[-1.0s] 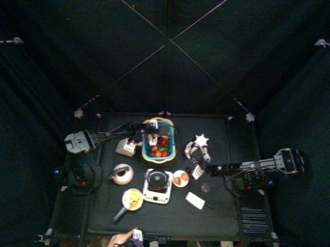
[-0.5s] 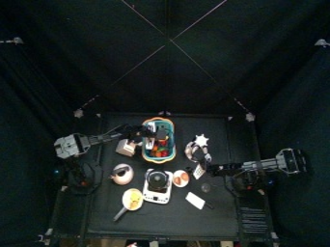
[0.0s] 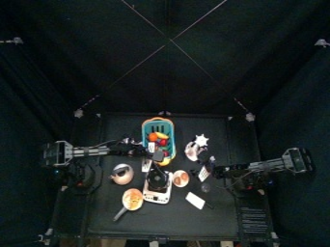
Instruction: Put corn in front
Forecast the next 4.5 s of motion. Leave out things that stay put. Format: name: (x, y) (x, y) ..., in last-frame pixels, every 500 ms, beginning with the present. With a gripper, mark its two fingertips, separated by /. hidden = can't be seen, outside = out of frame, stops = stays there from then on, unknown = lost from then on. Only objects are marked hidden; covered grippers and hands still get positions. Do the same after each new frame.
yellow toy corn: (164, 161) (165, 178) (170, 191) (175, 199) (176, 200) (178, 201) (177, 221) (167, 229) stops
robot's left gripper: (164, 157)/(161, 168) (162, 178)/(163, 188) (164, 196)/(167, 204) (172, 204)/(177, 211) (176, 206)/(181, 211) (174, 206)/(180, 211) (174, 205)/(180, 212) (174, 204)/(180, 211) (174, 199)/(179, 208) (170, 196)/(174, 205)
robot's right gripper: (189, 171)/(195, 163) (189, 174)/(194, 166) (191, 180)/(196, 171) (196, 186)/(201, 177) (198, 186)/(204, 177) (199, 186)/(204, 177) (198, 187)/(204, 177) (199, 194)/(203, 184) (198, 196)/(202, 186) (197, 202)/(199, 191)

